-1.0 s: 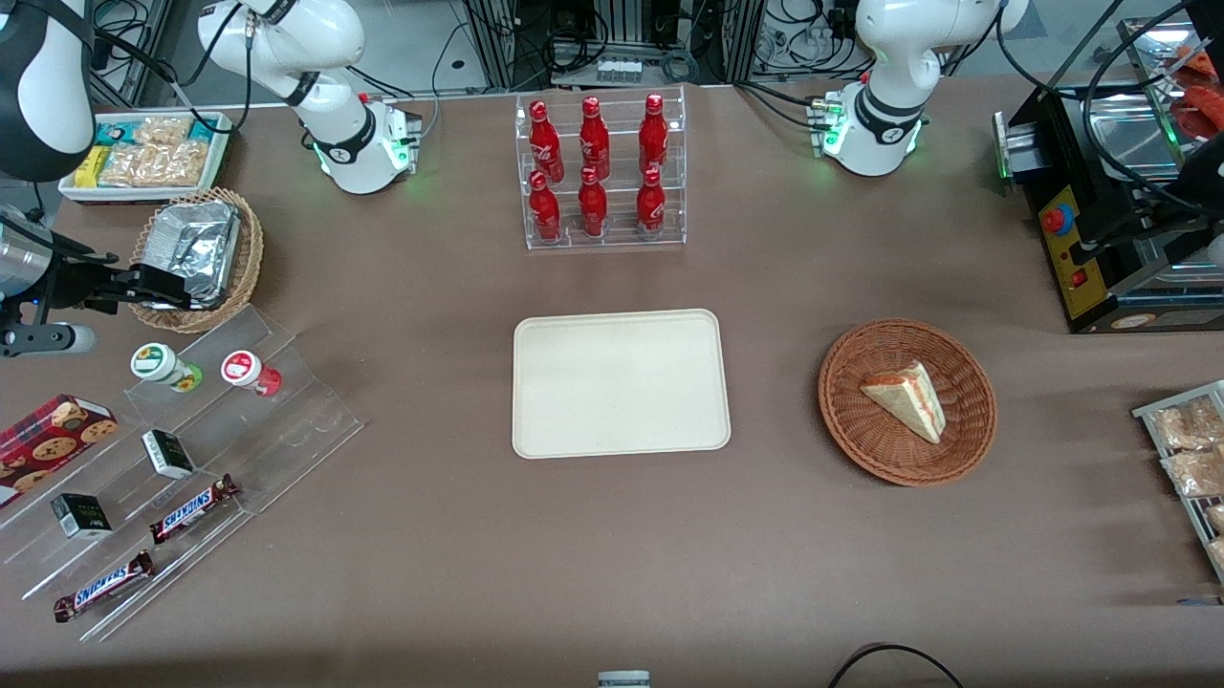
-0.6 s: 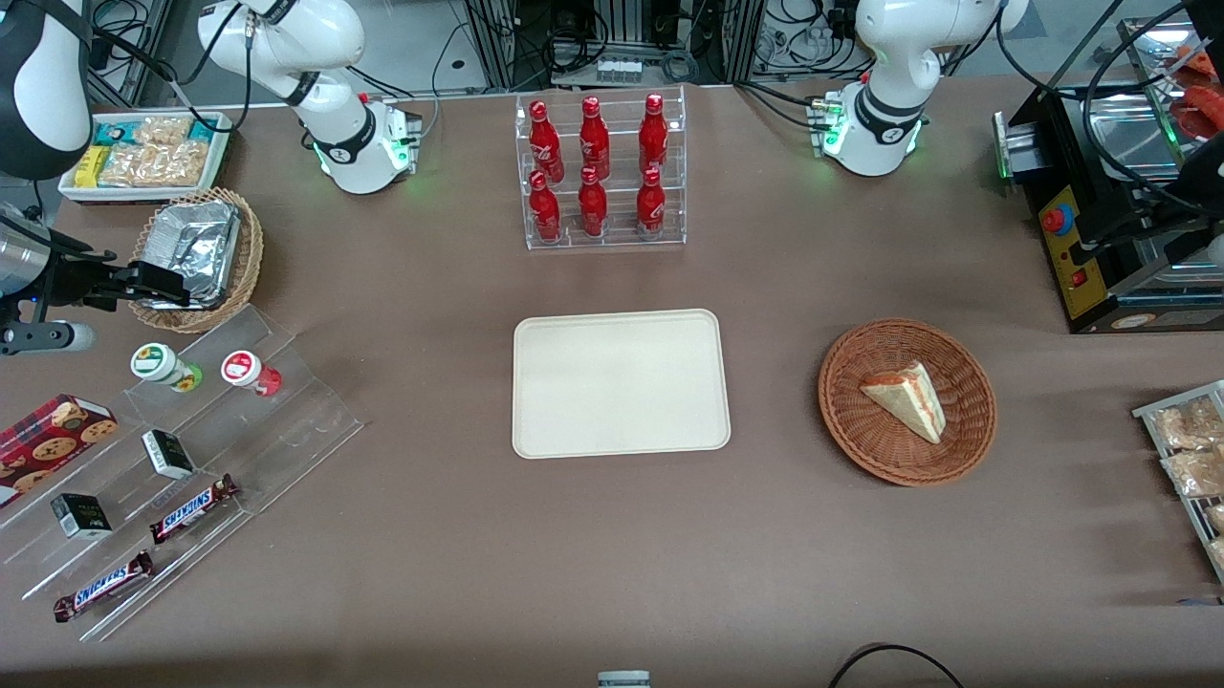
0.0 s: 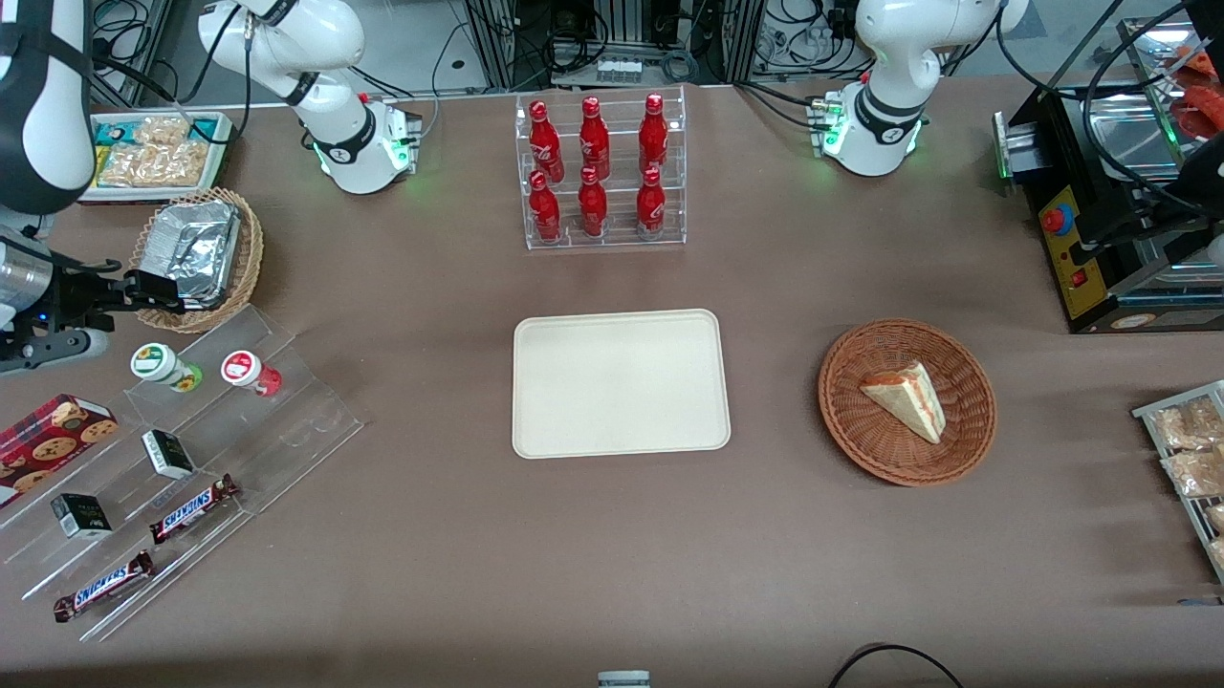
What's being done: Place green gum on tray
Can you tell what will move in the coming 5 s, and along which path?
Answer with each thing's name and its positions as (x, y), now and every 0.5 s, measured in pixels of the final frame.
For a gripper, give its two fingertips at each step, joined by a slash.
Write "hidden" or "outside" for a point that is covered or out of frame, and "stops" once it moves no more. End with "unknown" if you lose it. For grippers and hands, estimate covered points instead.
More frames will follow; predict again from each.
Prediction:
green gum container with white lid: (166, 367) (166, 367) (166, 367) (166, 367) (166, 367) (166, 367) (200, 370) (265, 376) (331, 382) (419, 390) hidden
gripper: (116, 325)/(180, 309) (102, 353)/(160, 320) (108, 371)/(161, 334) (124, 377)/(176, 341) (141, 378)/(182, 348) (148, 376)/(179, 353) (136, 376)/(169, 352) (186, 388)/(220, 366) (299, 387)/(333, 370) (411, 395)/(445, 384) (502, 396)/(535, 391)

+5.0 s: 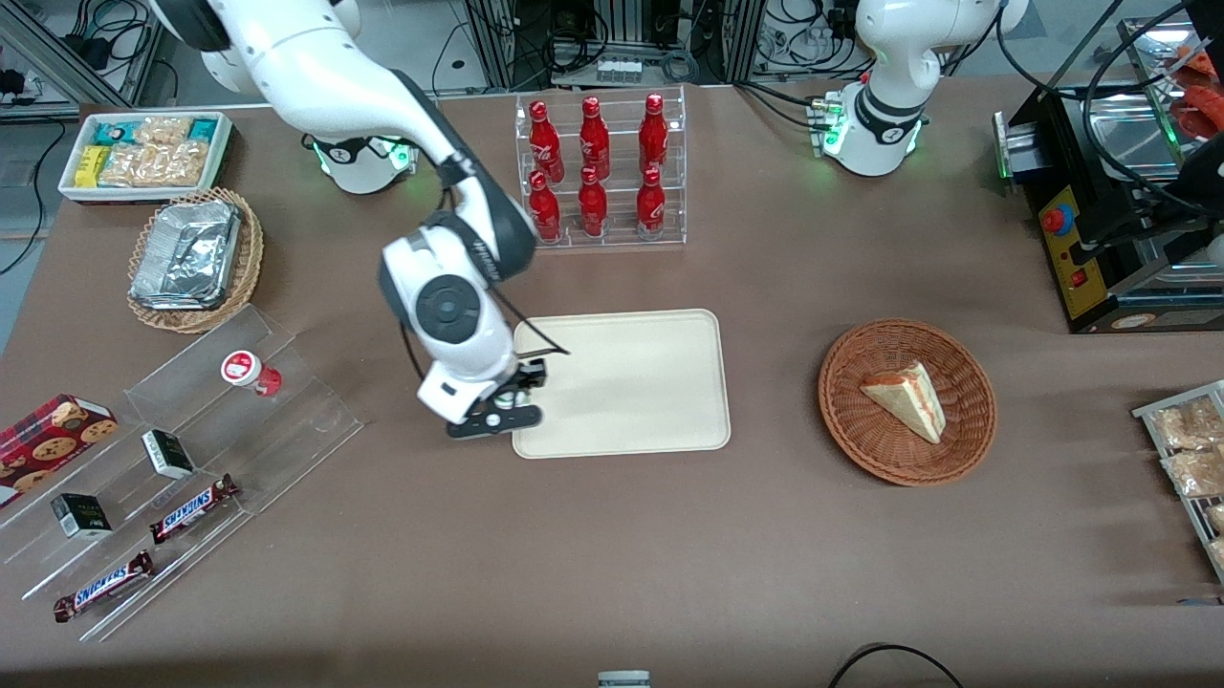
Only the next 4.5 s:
gripper: (496, 396)/(529, 390) (564, 388)/(596, 386) (588, 377)/(619, 376) (584, 378)/(627, 376) (582, 384)/(632, 377) (573, 378)/(624, 369) (510, 357)/(566, 343) (419, 357)/(479, 339) (304, 366)/(365, 359) (213, 347)/(273, 349)

